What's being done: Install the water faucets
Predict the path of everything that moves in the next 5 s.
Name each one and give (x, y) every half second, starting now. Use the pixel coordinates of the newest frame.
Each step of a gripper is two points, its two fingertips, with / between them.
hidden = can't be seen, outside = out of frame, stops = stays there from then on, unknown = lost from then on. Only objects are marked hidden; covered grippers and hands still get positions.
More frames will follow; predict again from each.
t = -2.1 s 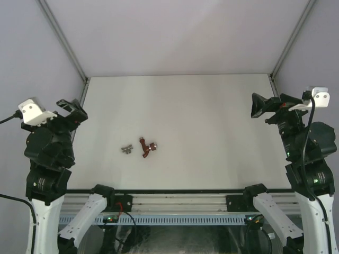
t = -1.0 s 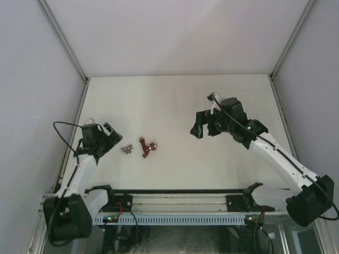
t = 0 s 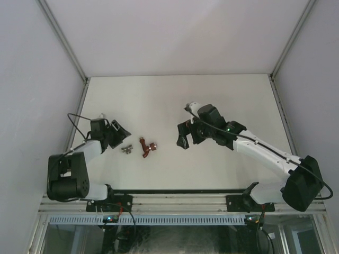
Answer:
silver metal tee fitting: (127, 149) (127, 149) (127, 149) (127, 149) (128, 149) (128, 149) (134, 147) (146, 142) (151, 143) (149, 145) (148, 147)
robot's left gripper: (122, 141)/(130, 134) (110, 145)/(118, 137) (103, 150)/(111, 140) (105, 151)/(113, 140) (105, 151)/(114, 140) (106, 151)/(114, 141) (111, 146)/(119, 136) (130, 140)/(137, 135) (136, 141)/(142, 137) (140, 144)/(146, 140) (142, 144)/(147, 140)
robot's right gripper: (177, 144)/(192, 135) (152, 158)/(157, 140) (131, 154)/(128, 137) (124, 156)/(122, 141) (126, 158)/(126, 144) (128, 155)/(128, 146) (135, 153)/(135, 150) (148, 146)/(148, 141) (148, 149)/(148, 143) (148, 148)/(147, 142) (146, 151)/(146, 145)

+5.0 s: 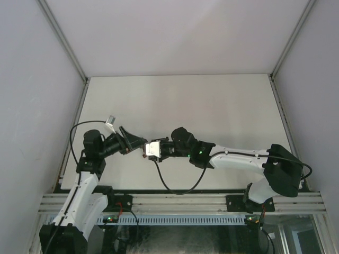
silver metal tee fitting: (148, 147) (147, 148) (145, 149) (145, 148) (147, 145) (148, 142) (146, 145) (145, 143) (143, 139) (127, 132) (130, 136)
robot's left gripper: (142, 144)/(147, 140) (144, 143)/(147, 141) (145, 146)/(149, 144) (144, 145)/(149, 143) (143, 148)/(149, 146) (144, 145)/(149, 143) (147, 145)/(150, 144) (148, 145)/(149, 144) (145, 141)/(146, 140) (129, 133)/(131, 131) (131, 139)/(133, 136)
robot's right gripper: (146, 151)/(146, 145) (146, 152)/(145, 146) (147, 153)/(146, 147) (146, 153)/(146, 147) (148, 146)/(148, 140) (146, 145)/(146, 139) (144, 148)/(144, 142) (145, 149)/(144, 142) (148, 145)/(151, 126) (158, 127)/(167, 125) (149, 139)/(159, 143)

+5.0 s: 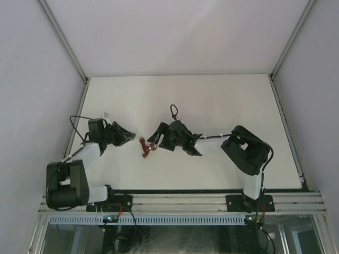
silver metal tee fitting: (130, 137) (137, 122) (139, 126) (144, 133) (144, 143) (141, 146) (139, 148) (139, 148) (140, 149) (139, 149) (140, 152)
reddish-brown faucet: (147, 148) (147, 148) (147, 148) (149, 146) (153, 149) (154, 151) (154, 152) (152, 152) (149, 151) (153, 151) (158, 150)
robot's left gripper: (131, 137)/(134, 135) (138, 121)/(140, 119) (140, 127)/(143, 125) (145, 134)/(148, 132) (146, 146)/(149, 144) (139, 146)/(142, 145) (139, 149)/(142, 148) (140, 150)/(143, 149) (140, 150)/(143, 148) (137, 147)/(140, 145) (140, 154)/(143, 152)
robot's right gripper: (148, 141)/(159, 145) (146, 143)/(155, 150) (144, 147)/(152, 155) (150, 140)/(156, 146) (152, 141)/(160, 144) (156, 151)/(162, 153) (154, 147)/(159, 150) (148, 151)/(153, 155) (149, 152)/(151, 153) (156, 150)/(158, 151) (158, 150)/(160, 151)

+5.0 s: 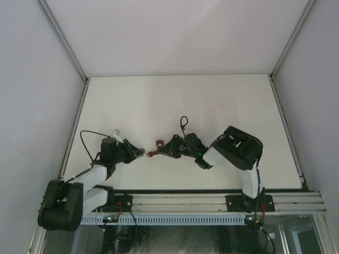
silver metal tee fitting: (140, 152) (144, 153) (148, 153) (150, 153) (151, 153) (151, 156) (152, 158) (153, 156) (153, 154) (154, 153) (152, 149)
reddish-brown faucet: (159, 150) (164, 147) (166, 147) (166, 149) (168, 152) (169, 153) (170, 154) (170, 152) (170, 150) (169, 149) (174, 145)
robot's left gripper: (141, 154)/(143, 152) (145, 155)/(147, 153) (150, 154)/(152, 153) (153, 155)/(154, 153) (153, 153)/(154, 151) (151, 154)/(153, 153) (153, 158)/(155, 156) (155, 155)/(156, 154) (155, 153)/(157, 152) (155, 154)/(157, 152) (155, 149)/(156, 147)
robot's right gripper: (158, 151)/(160, 152) (163, 147)/(165, 148) (164, 150)/(165, 151) (163, 151)/(165, 152) (164, 155)/(169, 156) (177, 152)/(183, 154) (169, 152)/(174, 154) (166, 151)/(170, 153) (166, 150)/(169, 152) (166, 149)/(168, 150) (170, 144)/(172, 145)

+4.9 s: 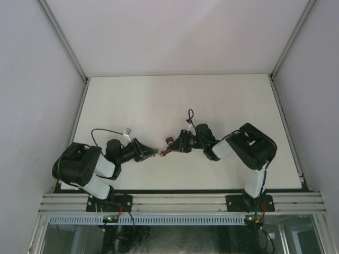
silver metal tee fitting: (154, 152) (147, 142) (147, 140) (149, 141) (150, 141) (149, 139) (149, 139) (150, 138) (149, 138) stops
reddish-brown faucet: (171, 148) (186, 135) (189, 136) (187, 139) (184, 139) (179, 138) (179, 137) (180, 136) (178, 135) stops
robot's left gripper: (155, 152)/(157, 150) (151, 139)/(151, 140) (152, 139)/(152, 142) (155, 140)/(153, 143) (155, 139)/(153, 143) (154, 138)/(152, 141) (155, 137)/(153, 141) (156, 137)/(154, 140) (155, 136)/(153, 140) stops
robot's right gripper: (168, 148)/(170, 149) (181, 134)/(183, 132) (188, 142)/(189, 136) (182, 141)/(183, 136) (178, 141)/(179, 135) (173, 139)/(174, 134) (173, 139)/(174, 133) (173, 138)/(174, 133) (172, 138)/(173, 132) (171, 136)/(172, 131) (170, 135)/(171, 130)

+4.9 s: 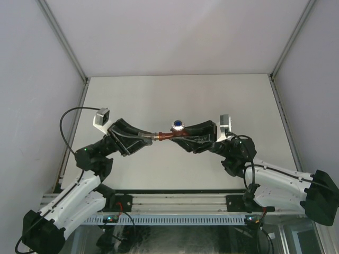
silver metal tee fitting: (147, 137) (148, 135) (148, 134) (147, 135) (149, 136) (151, 139) (153, 142) (155, 144) (158, 145) (153, 149) (154, 142)
reddish-brown faucet: (177, 133) (178, 130) (178, 128) (176, 126) (174, 127) (174, 129) (175, 132) (175, 134) (175, 133) (173, 139) (176, 135)
robot's left gripper: (153, 135)/(151, 139) (155, 132)/(155, 137) (155, 132)/(155, 138) (153, 131)/(154, 137) (154, 133)/(155, 139) (155, 135)/(157, 141) (157, 139)/(159, 145) (156, 138)/(158, 144) (159, 139)/(160, 143) (155, 132)/(160, 150) (148, 128)/(159, 149)
robot's right gripper: (170, 136)/(171, 130) (171, 132)/(171, 128) (170, 130)/(170, 127) (168, 128)/(168, 127) (167, 128)/(167, 129) (168, 131)/(168, 133) (170, 134)/(170, 136) (169, 135)/(170, 138) (169, 133)/(170, 136) (168, 138)/(169, 141) (172, 135)/(173, 138)

